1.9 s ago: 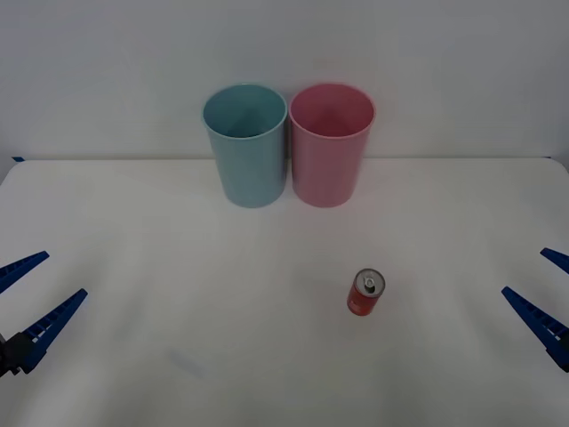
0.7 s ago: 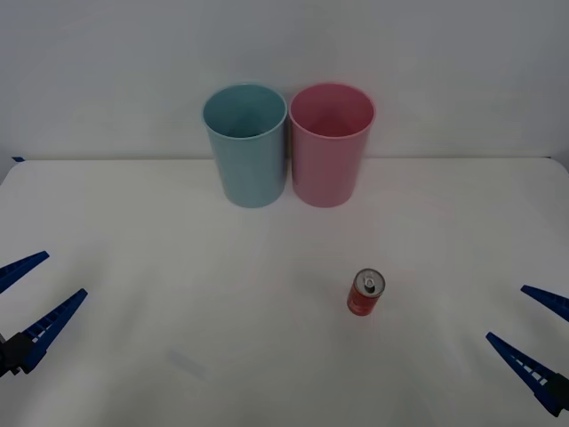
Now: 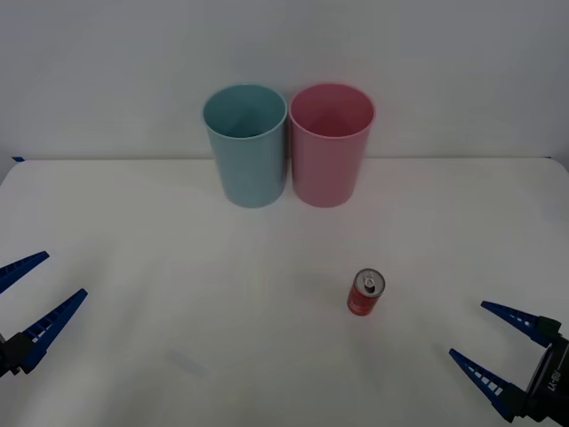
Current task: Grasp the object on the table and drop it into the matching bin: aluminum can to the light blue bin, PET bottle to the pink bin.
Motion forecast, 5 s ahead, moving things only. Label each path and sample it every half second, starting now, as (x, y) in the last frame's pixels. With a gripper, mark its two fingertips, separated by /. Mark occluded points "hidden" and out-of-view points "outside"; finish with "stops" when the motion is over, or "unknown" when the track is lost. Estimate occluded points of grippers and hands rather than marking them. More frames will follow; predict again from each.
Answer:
red aluminum can: (365, 292) (365, 292) (365, 292) (365, 292) (366, 292) (367, 291) (368, 290) (375, 288) (397, 282) (419, 260) (427, 223)
right gripper: (483, 303)/(451, 351) (450, 295)/(419, 340) (424, 288)/(390, 331) (400, 280)/(365, 322) (385, 275)/(351, 314) (382, 276)/(353, 306) (379, 276)/(355, 299) (383, 276)/(363, 294) (405, 270)/(384, 287) (426, 248)/(404, 265) (432, 212)/(409, 228)

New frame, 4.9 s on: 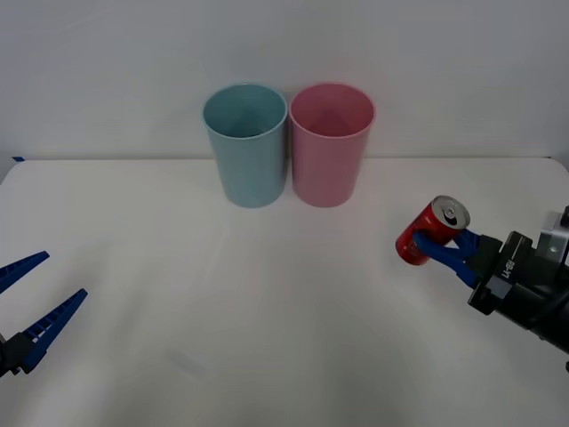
red aluminum can: (432, 230) (393, 176) (354, 121) (316, 75) (284, 63) (262, 58) (252, 70) hidden hidden hidden hidden
right gripper: (437, 219)/(414, 235) (397, 165)/(376, 181) (357, 111)/(337, 127) (318, 65)/(300, 81) (286, 52)/(268, 66) (267, 48)/(246, 61) (261, 47)/(233, 60) (271, 45)/(228, 65) (292, 53)/(241, 82) (324, 78)/(276, 115) (366, 114)/(321, 158)

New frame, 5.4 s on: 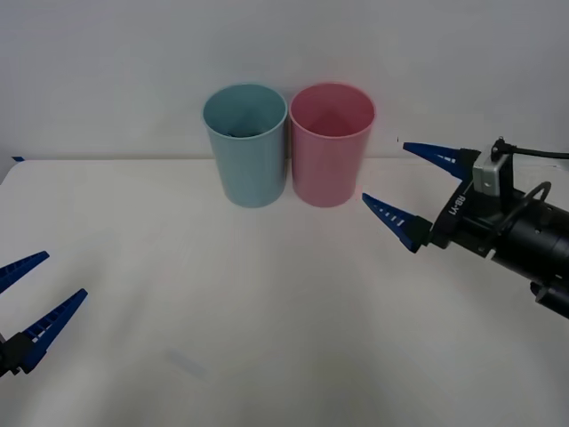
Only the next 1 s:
right gripper: (404, 146)/(363, 196) (451, 196)/(414, 249) (490, 234)/(451, 285)

